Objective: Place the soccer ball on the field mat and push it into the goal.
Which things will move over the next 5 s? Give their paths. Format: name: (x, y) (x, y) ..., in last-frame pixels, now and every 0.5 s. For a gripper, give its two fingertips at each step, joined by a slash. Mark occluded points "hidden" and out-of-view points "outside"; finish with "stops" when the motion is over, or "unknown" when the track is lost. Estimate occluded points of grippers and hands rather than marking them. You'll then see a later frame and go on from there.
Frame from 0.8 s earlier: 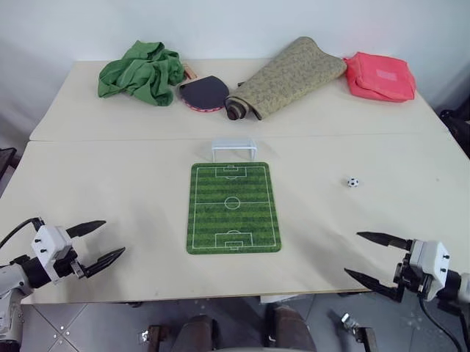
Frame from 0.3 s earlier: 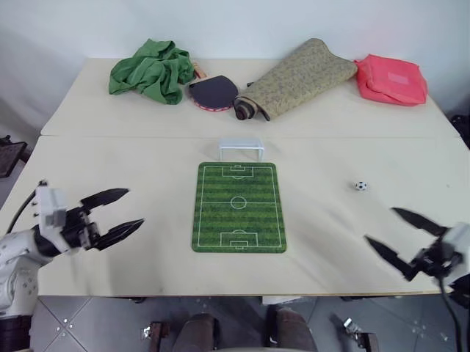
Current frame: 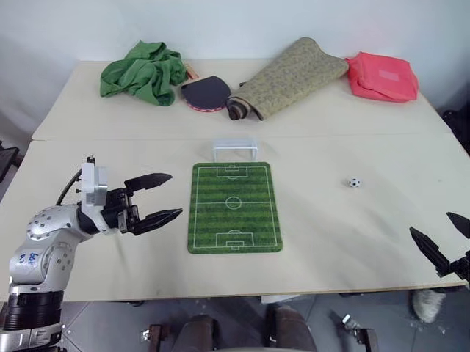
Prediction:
small black and white soccer ball: (355, 183) (356, 184) (355, 183) (292, 210) (229, 238) (227, 240) (225, 237) (226, 232) (227, 232) (228, 232) (223, 190)
left gripper: (173, 176)/(183, 210) (180, 175)/(190, 207) (185, 175)/(196, 208) (179, 201)/(185, 237) (173, 227)/(175, 265) (171, 226)/(174, 263) (169, 223)/(174, 260) (168, 223)/(172, 260) (165, 224)/(168, 261) (164, 223)/(166, 260) (152, 204)/(165, 232)
right gripper: (446, 213)/(410, 227) (372, 169)/(347, 183) (349, 177)/(337, 183) (283, 205)/(278, 214) (217, 233)/(220, 246) (215, 228)/(219, 249) (214, 222)/(219, 248) (227, 218)/(231, 242) (237, 237)/(239, 251) (220, 250)/(220, 253) (217, 197)/(218, 199)

